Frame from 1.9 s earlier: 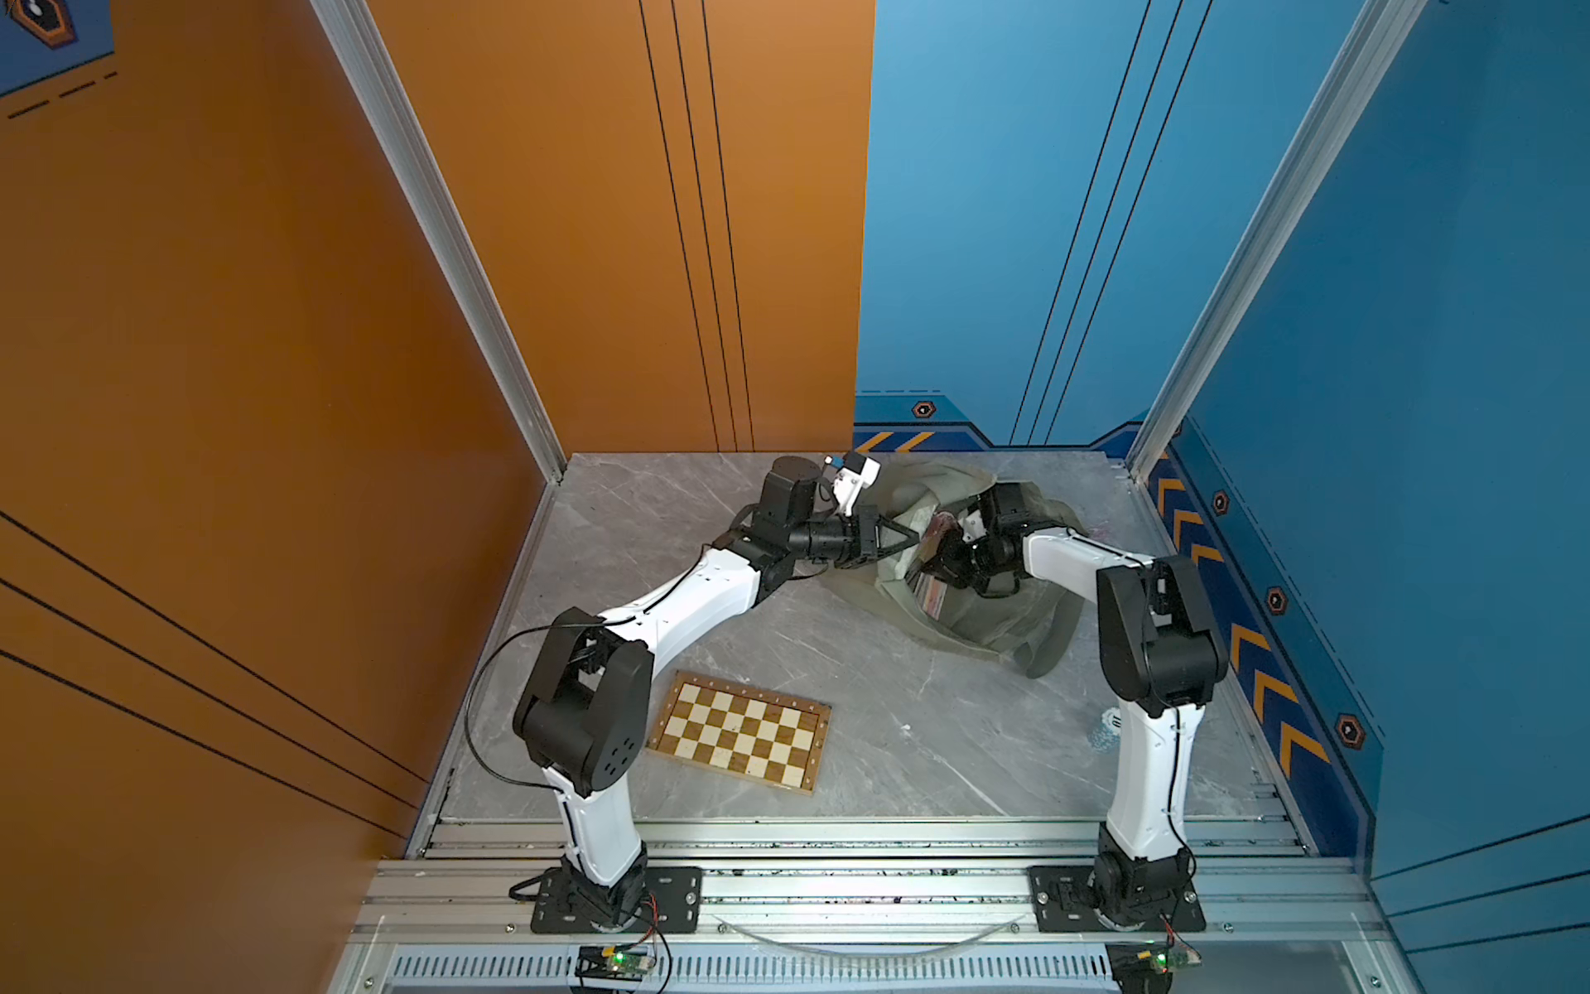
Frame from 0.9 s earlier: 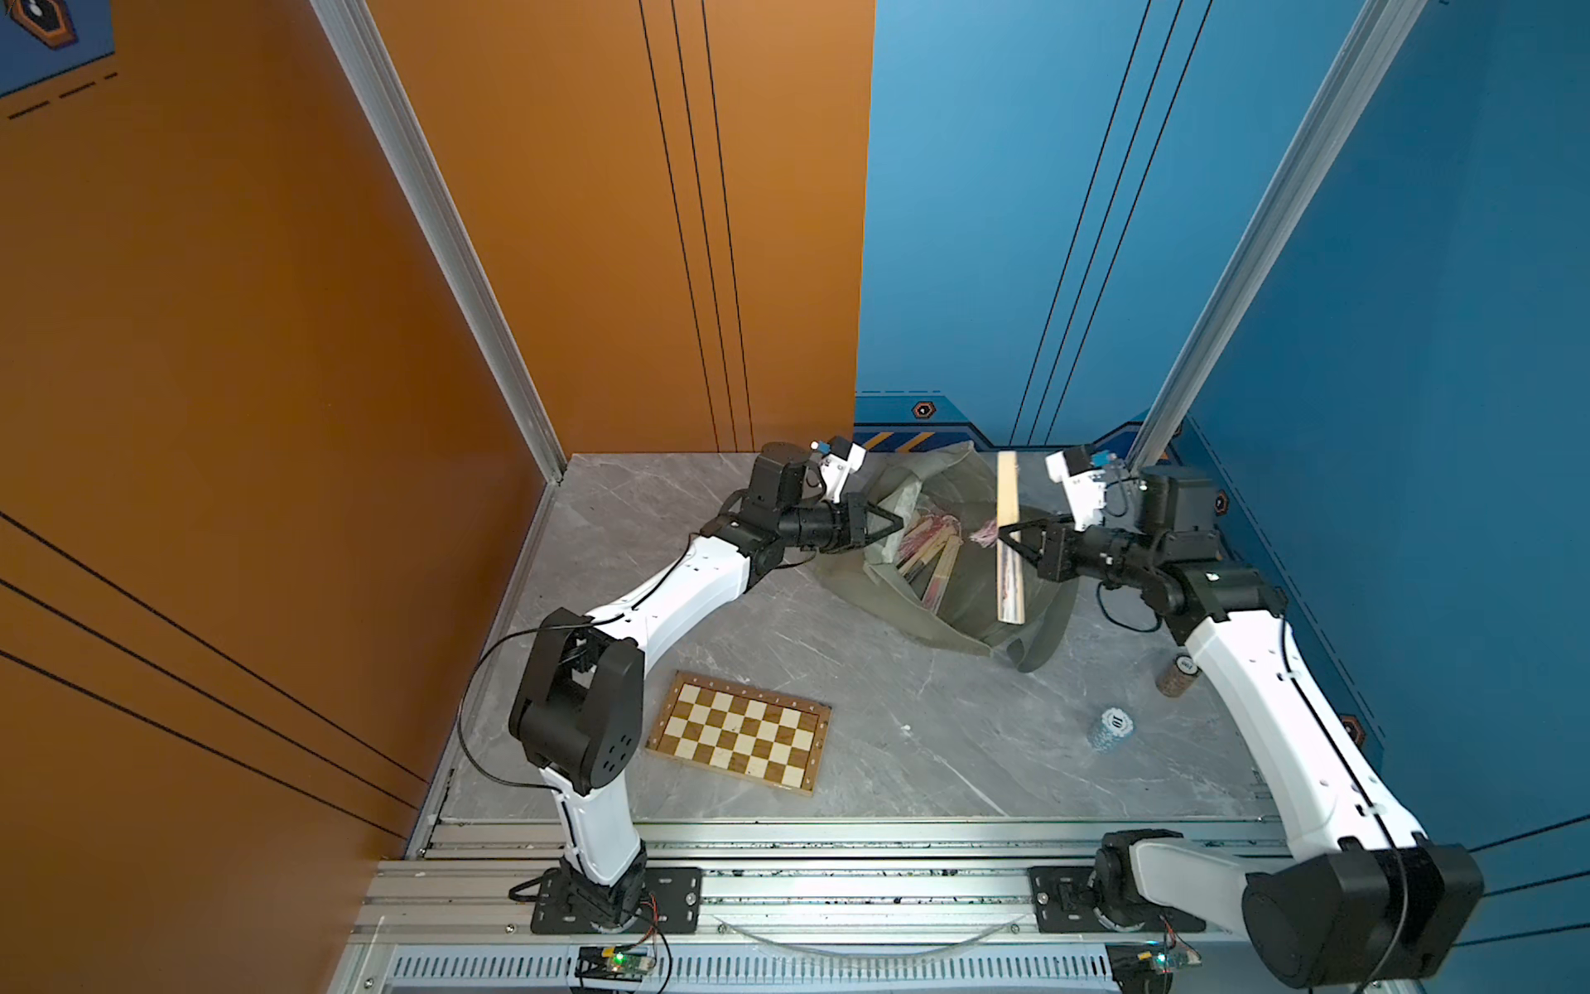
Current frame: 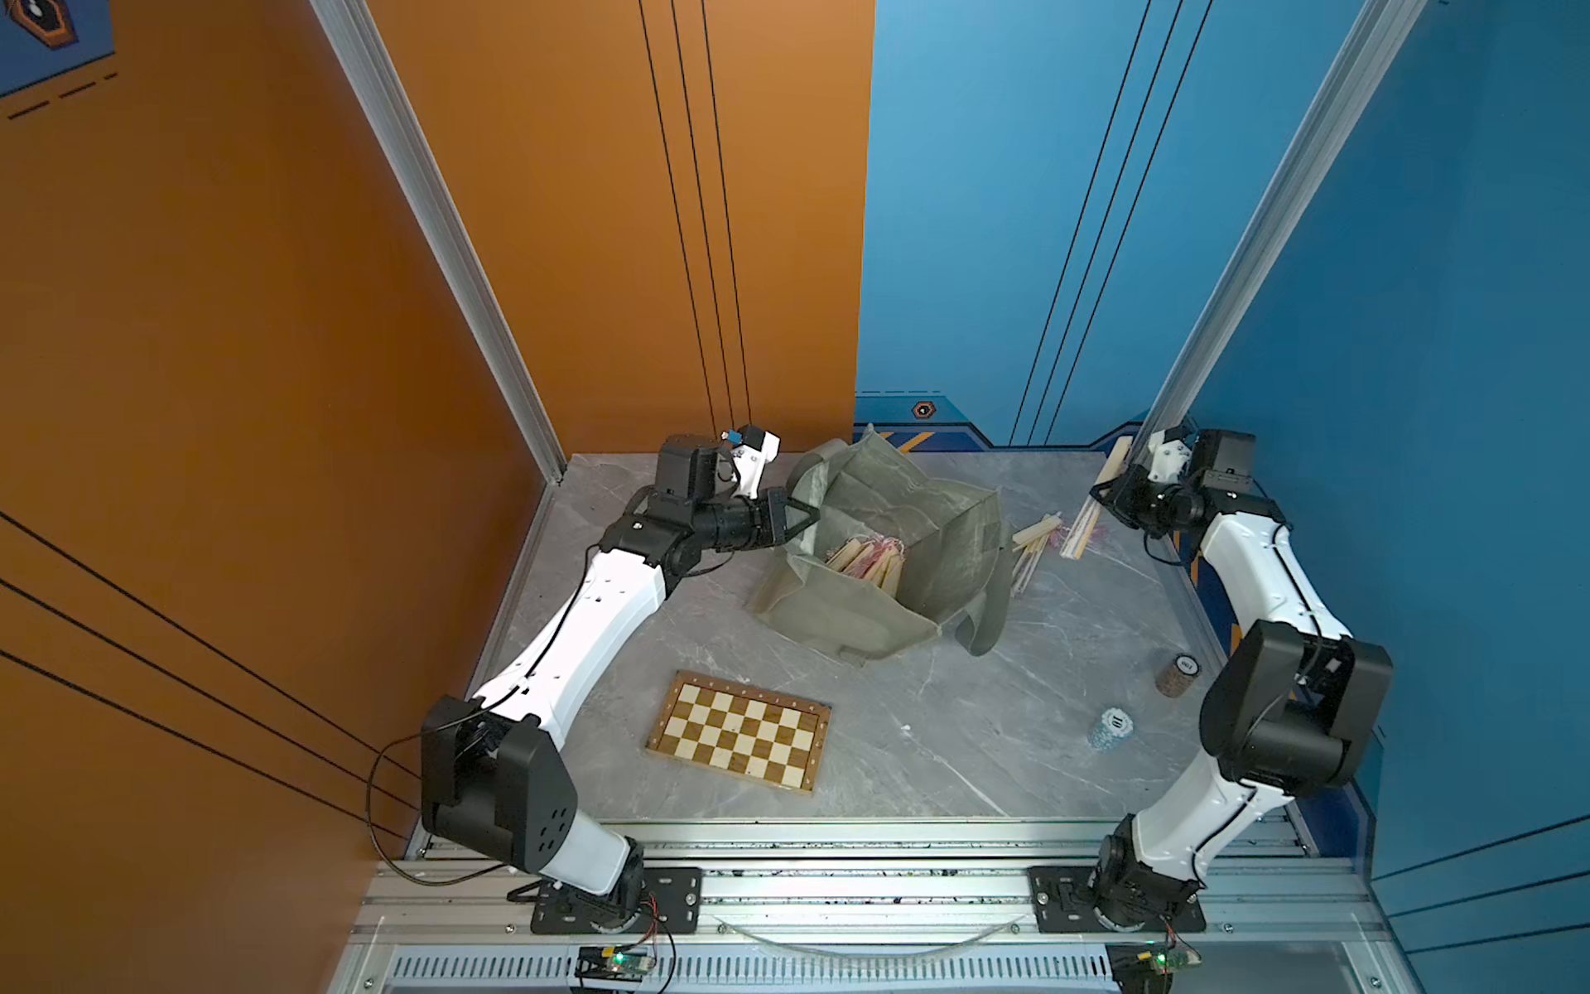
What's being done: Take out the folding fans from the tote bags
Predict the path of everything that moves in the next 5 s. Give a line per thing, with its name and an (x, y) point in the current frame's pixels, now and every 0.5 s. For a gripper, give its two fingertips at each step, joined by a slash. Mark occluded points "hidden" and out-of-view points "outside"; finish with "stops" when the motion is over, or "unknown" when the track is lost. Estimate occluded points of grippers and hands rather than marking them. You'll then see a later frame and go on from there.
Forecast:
beige wooden folding fan: (1096, 497) (1069, 552) (1060, 571) stops
robot's left gripper: (817, 515)/(819, 515) (833, 519)/(835, 519) (839, 502)/(841, 502) (836, 465)/(839, 465) (850, 468)/(853, 468) (866, 510)/(868, 510) (864, 508)/(866, 508) (862, 506)/(865, 506) (856, 520)/(858, 520) (846, 534)/(849, 535) (842, 545)/(845, 546)
robot's right gripper: (1093, 491)/(1097, 494) (1049, 529)/(1063, 541) (1074, 473)/(1091, 489) (953, 468)/(966, 476) (909, 556)/(930, 549) (914, 578)/(937, 569) (913, 600)/(936, 589) (906, 604)/(928, 590) (871, 578)/(905, 572) (850, 576)/(885, 586) (853, 578)/(885, 588)

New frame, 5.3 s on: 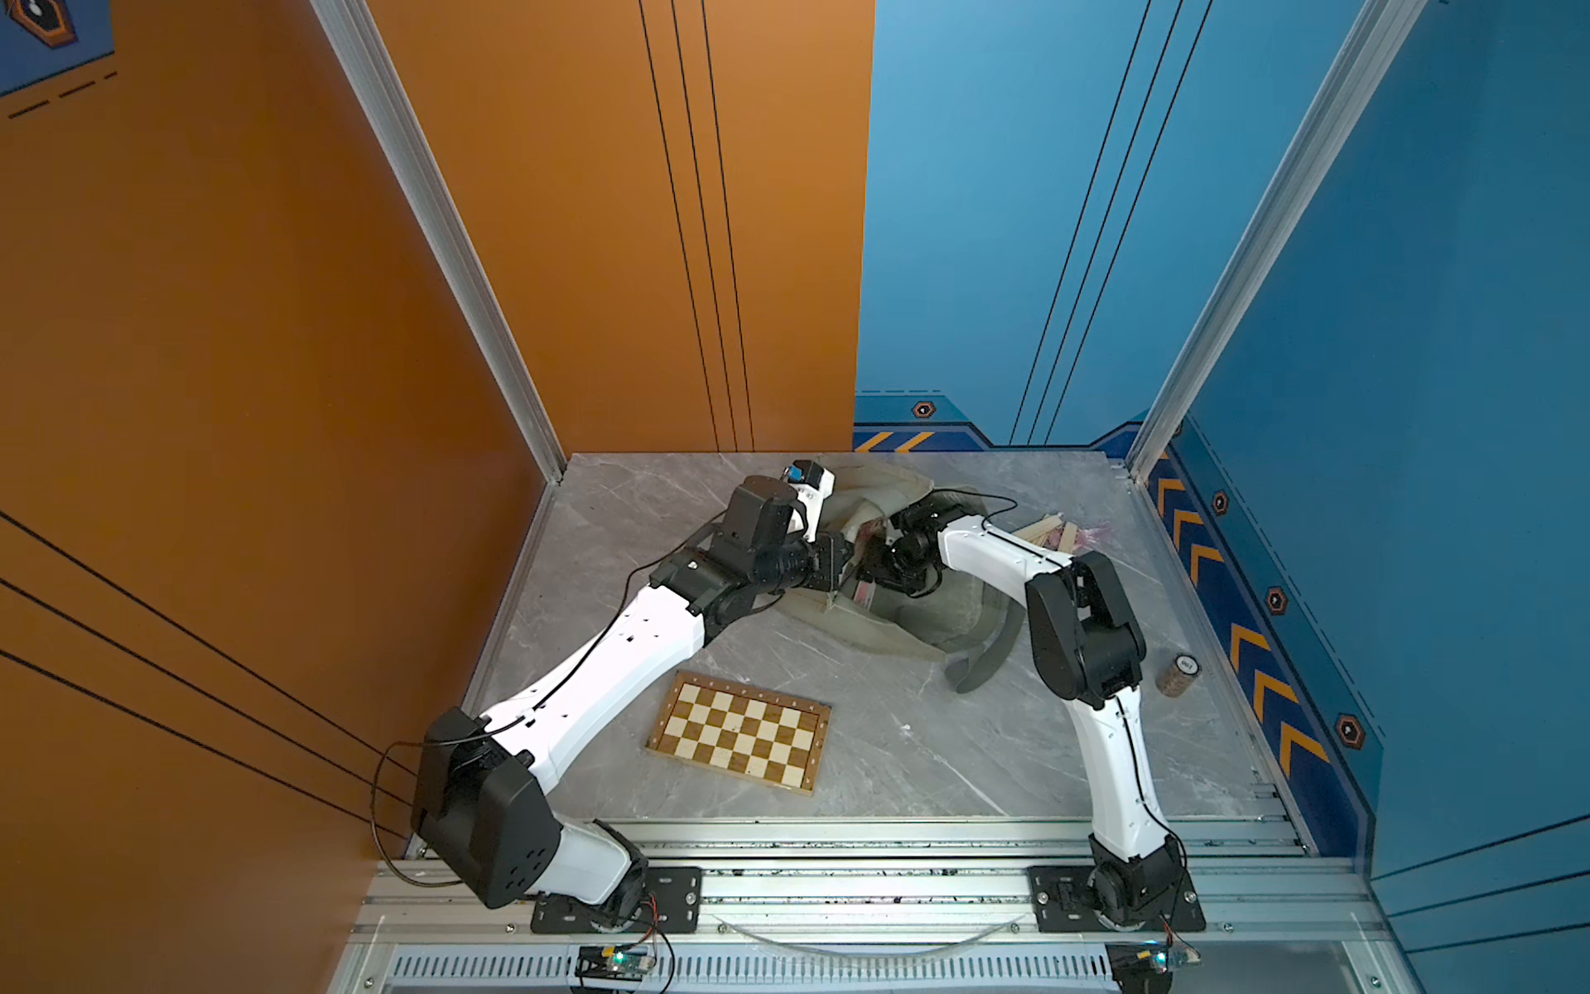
olive green tote bag: (899, 569) (911, 572) (922, 576) (912, 557) (899, 540) (897, 535) (902, 539) (911, 548) (906, 545) (893, 537) (888, 533)
pink wooden folding fan: (864, 569) (888, 578) (912, 587) (921, 559) (961, 540) (1037, 506) (1073, 514) (1049, 566) (1041, 573) stops
folding fan with purple tassel: (850, 552) (866, 555) (881, 558) (888, 541) (889, 537) (889, 535) (890, 536) (893, 539) (895, 537) (894, 531) (887, 522)
robot's left gripper: (852, 551)/(855, 551) (868, 553)/(871, 553) (869, 556)/(872, 557) (867, 544)/(870, 544) (858, 520)/(861, 520) (854, 511)/(856, 511) (855, 514)/(857, 514) (866, 531)/(869, 531) (854, 526)/(857, 527) (802, 476)/(805, 477) (815, 440)/(818, 440)
robot's right gripper: (861, 577)/(885, 585) (878, 580)/(886, 582) (907, 589)/(912, 589) (896, 576)/(900, 575) (939, 553)/(944, 551) (1076, 481)/(1080, 482) (1055, 523)/(1059, 526) (1029, 558)/(1047, 568) (1055, 497)/(1078, 510) (990, 481)/(1004, 488) (908, 479)/(918, 475)

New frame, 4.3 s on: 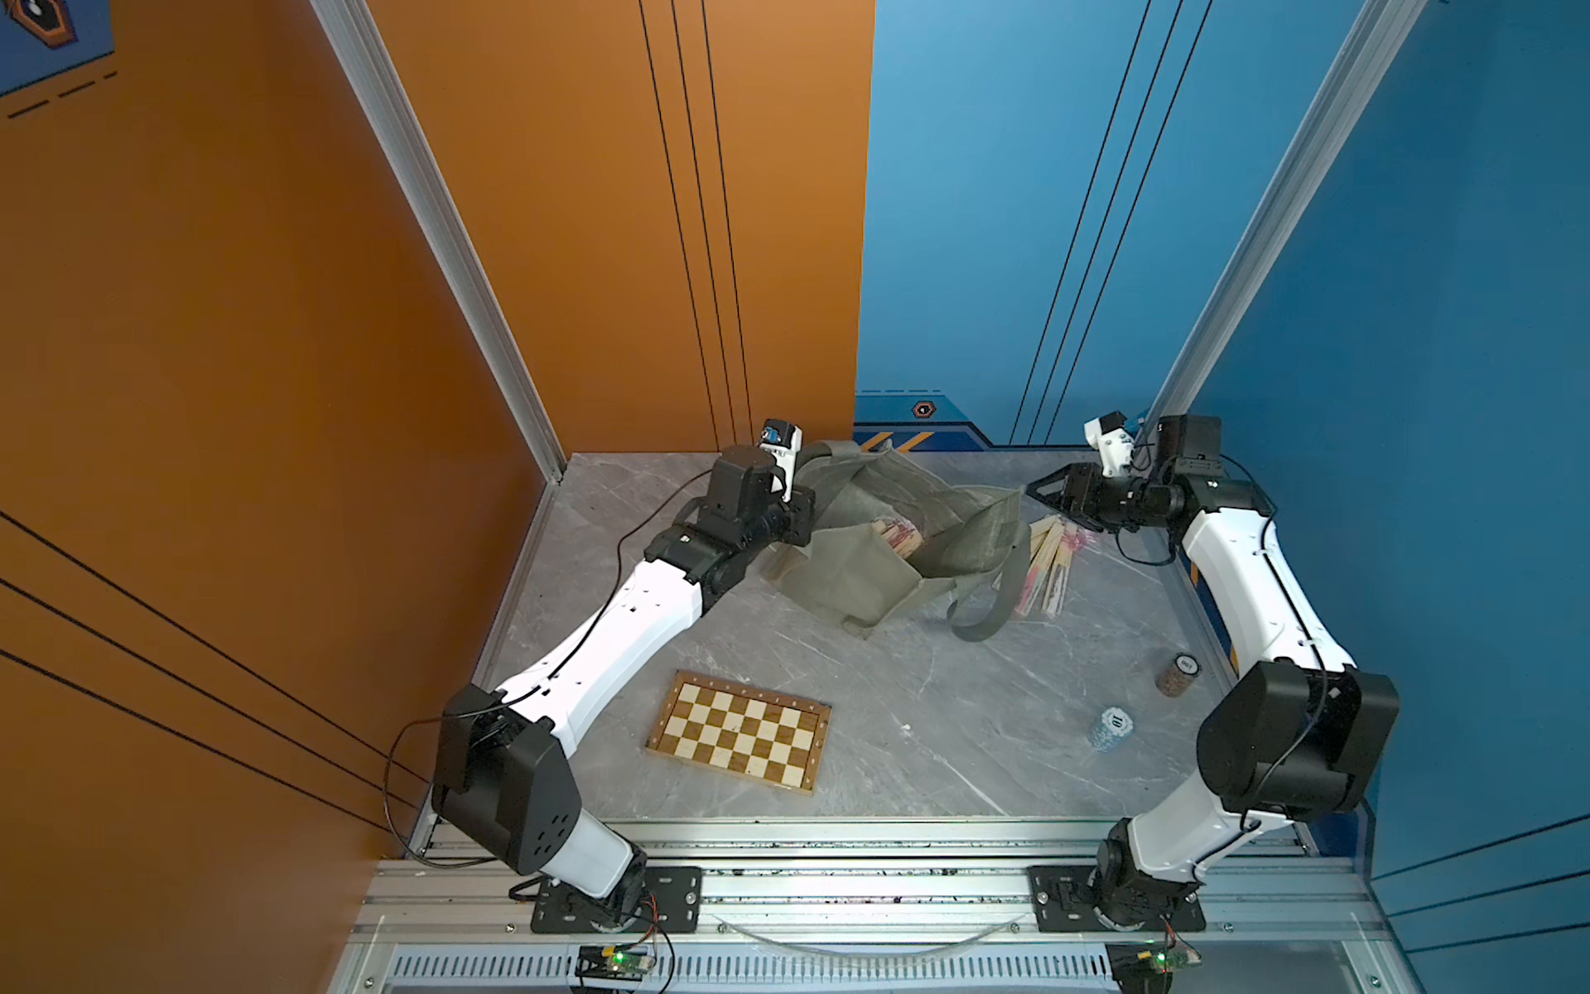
olive green tote bag: (894, 539) (890, 535) (885, 530) (885, 527) (885, 527) (888, 537) (896, 548) (912, 569) (917, 567) (914, 554) (916, 542)
folding fan with purple tassel: (897, 534) (890, 525) (883, 516) (878, 514) (877, 516) (869, 521) (867, 530) hidden (857, 557) hidden hidden
robot's left gripper: (804, 491)/(807, 492) (798, 455)/(802, 455) (834, 434)/(836, 434) (842, 438)/(845, 438) (859, 441)/(861, 441) (854, 465)/(856, 464) (851, 494)/(853, 494) (868, 550)/(871, 550) (846, 562)/(849, 563) (847, 578)/(850, 578) (834, 567)/(836, 567)
robot's right gripper: (1027, 489)/(1043, 500) (946, 449)/(956, 450) (893, 537)/(906, 526) (909, 584)/(924, 567) (903, 581)/(922, 564) (877, 549)/(908, 544) (867, 561)/(896, 575) (866, 566)/(894, 582) (858, 561)/(879, 575) (851, 544)/(869, 559) (855, 530)/(872, 549)

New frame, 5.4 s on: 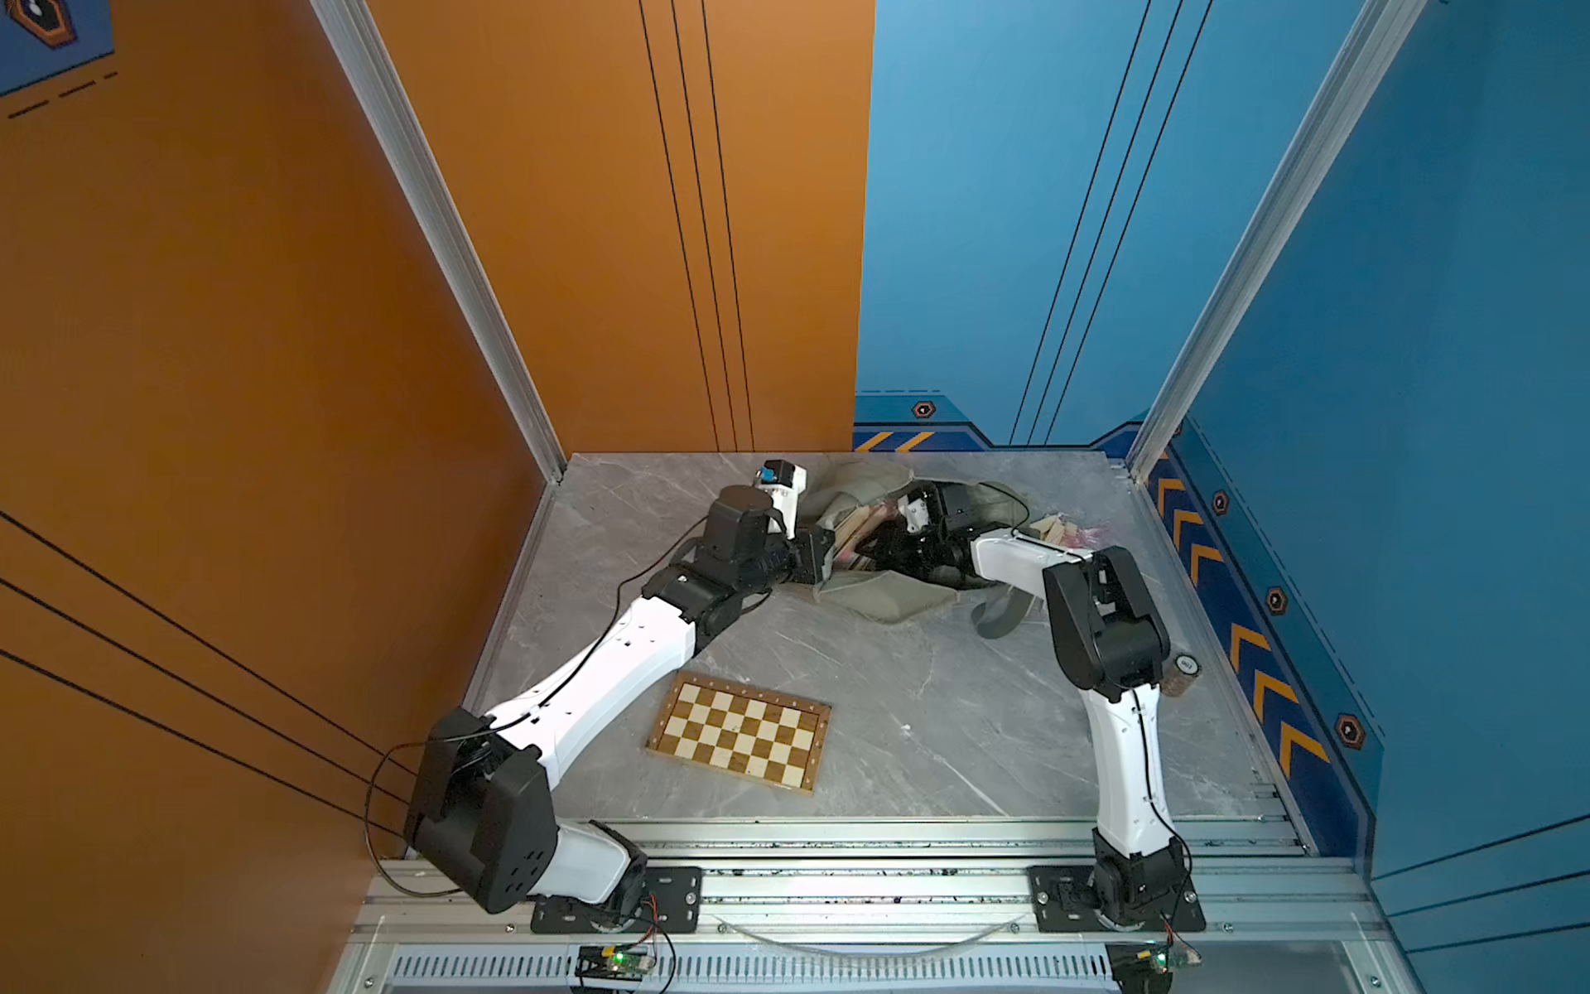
olive green tote bag: (914, 542) (919, 539) (914, 537) (914, 537) (912, 544) (919, 552) (922, 547) (894, 537) (898, 531) (892, 518) (882, 502)
folding fan with purple tassel: (860, 532) hidden hidden hidden hidden hidden hidden (904, 504) (972, 464) (1009, 424) (1007, 402)
robot's left gripper: (833, 538)/(836, 538) (855, 580)/(858, 580) (846, 575)/(849, 575) (852, 582)/(855, 582) (858, 597)/(861, 598) (852, 583)/(855, 583) (868, 549)/(871, 549) (848, 510)/(850, 509) (844, 506)/(847, 506) (824, 483)/(826, 483) (836, 483)/(838, 483)
robot's right gripper: (858, 549)/(878, 564) (856, 523)/(870, 548) (848, 522)/(865, 548) (859, 542)/(864, 548) (853, 540)/(856, 544) (864, 554)/(866, 557) (869, 559)/(872, 560) (893, 549)/(896, 549) (942, 494)/(945, 493) (1043, 393)/(1045, 394) (997, 394)/(999, 395)

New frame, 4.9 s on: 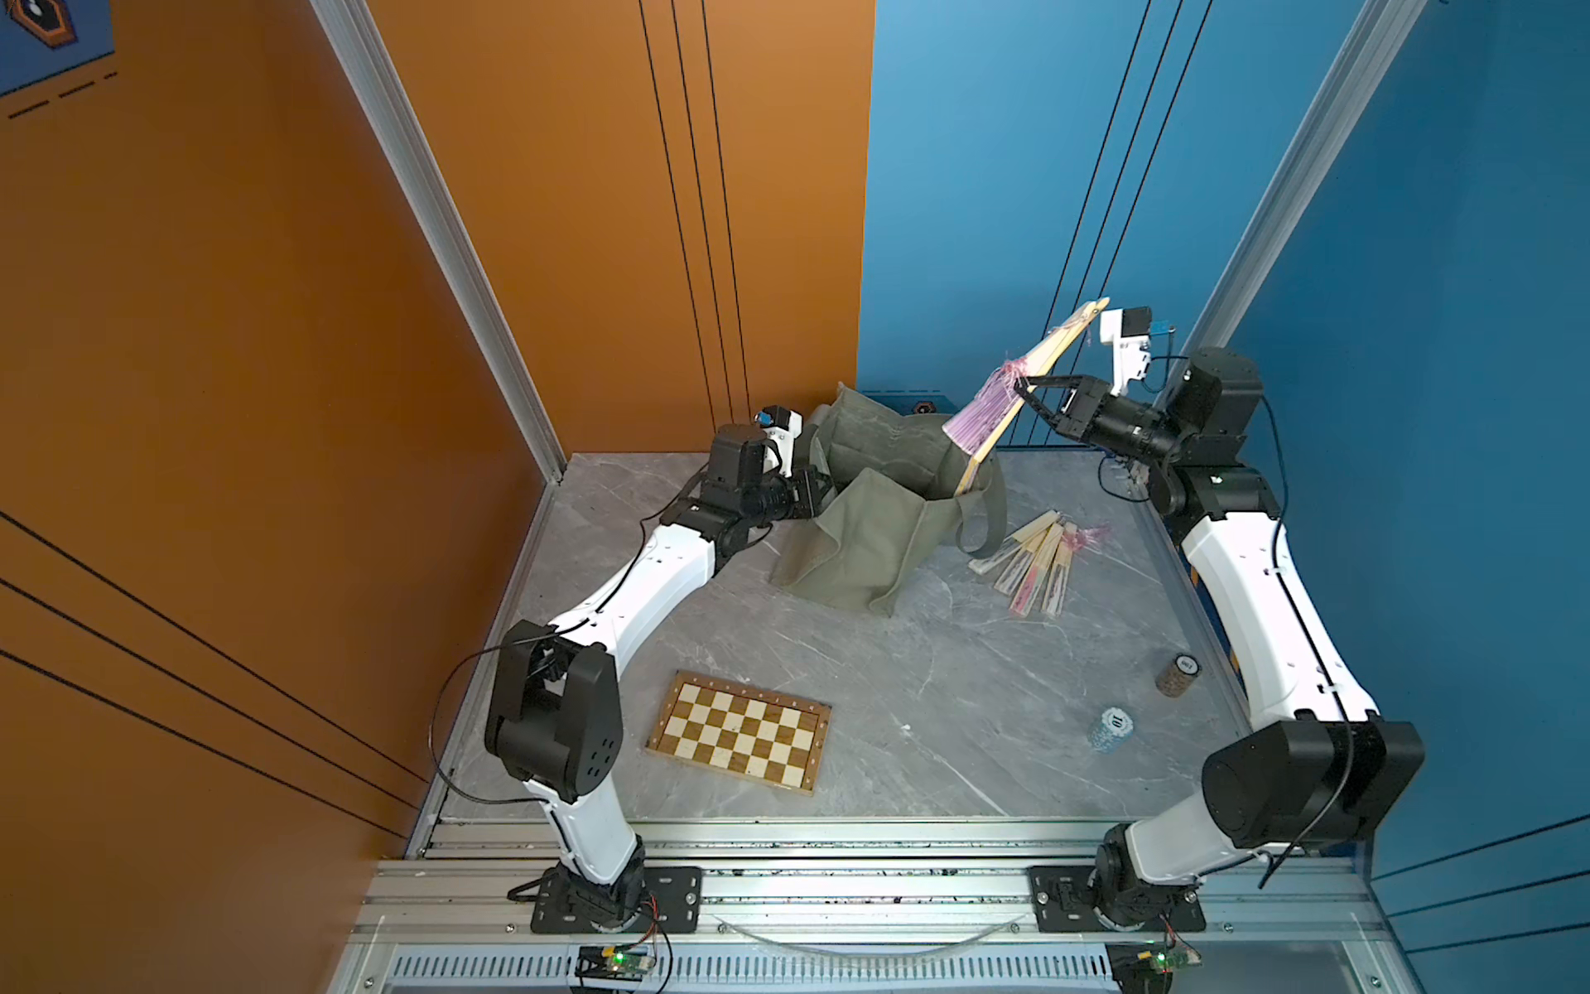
folding fan with purple tassel: (1024, 393) (939, 437) (922, 454) (924, 465) (925, 471) (925, 474) (927, 477) (929, 481) (936, 481) (952, 451) (963, 445)
robot's left gripper: (831, 482)/(833, 482) (847, 485)/(850, 485) (847, 488)/(850, 488) (847, 489)/(850, 489) (848, 490)/(850, 490) (849, 491)/(852, 491) (850, 491)/(852, 491) (849, 490)/(851, 490) (861, 497)/(864, 497) stops
robot's right gripper: (1016, 384)/(1018, 385) (937, 438)/(939, 439) (921, 448)/(923, 451) (930, 460)/(932, 465) (930, 473)/(935, 481) (927, 461)/(933, 476) (950, 445)/(955, 465) (957, 441)/(962, 465) (936, 447)/(937, 453) (949, 413)/(951, 417) (963, 390)/(968, 391)

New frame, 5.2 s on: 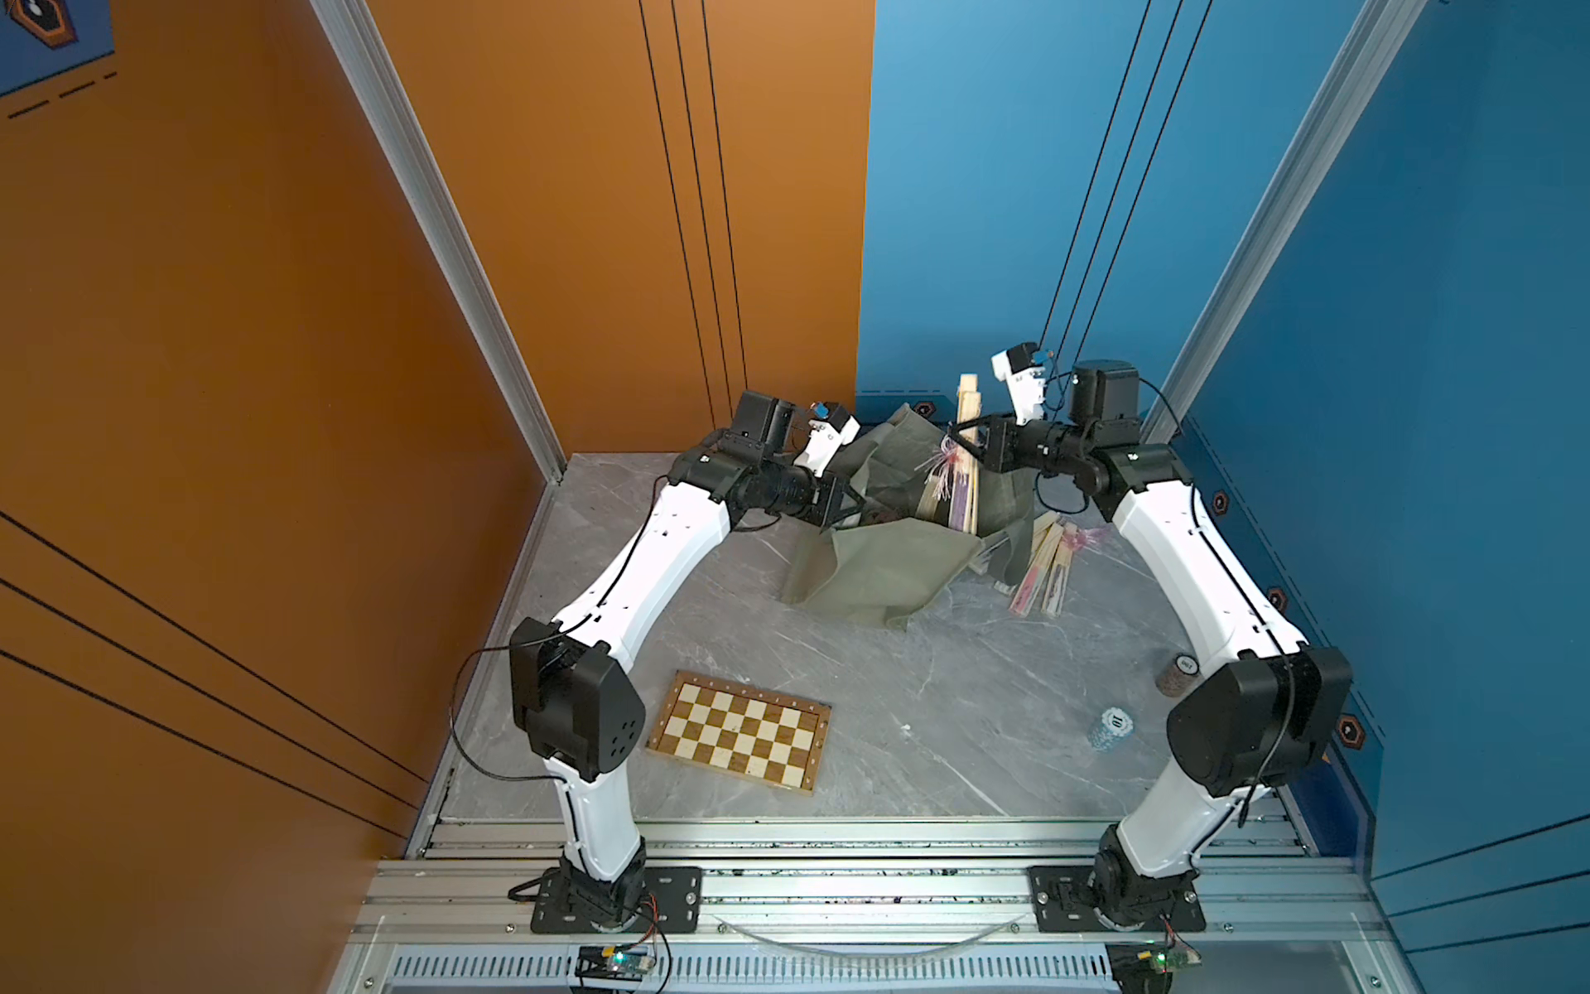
olive green tote bag: (902, 522) (907, 529) (904, 532) (910, 543) (915, 550) (924, 550) (936, 555) (946, 559) stops
folding fan with purple tassel: (964, 455) (954, 507) (904, 517) (908, 524) (910, 532) (908, 543) (912, 551) (914, 557) hidden hidden hidden
robot's left gripper: (863, 505)/(866, 506) (872, 511)/(874, 512) (869, 515)/(872, 516) (865, 512)/(868, 513) (883, 511)/(885, 513) (889, 516)/(892, 518) (896, 531)/(899, 533) (864, 565)/(867, 566) (845, 585)/(847, 586) (862, 601)/(865, 602) (862, 600)/(865, 601)
robot's right gripper: (951, 432)/(957, 431) (935, 492)/(948, 484) (930, 546)/(955, 532) (923, 640)/(939, 627) (927, 559)/(955, 554) (915, 513)/(948, 522) (918, 545)/(950, 562) (912, 577)/(941, 596) (904, 550)/(922, 573) (902, 535)/(916, 559) (906, 539)/(920, 558)

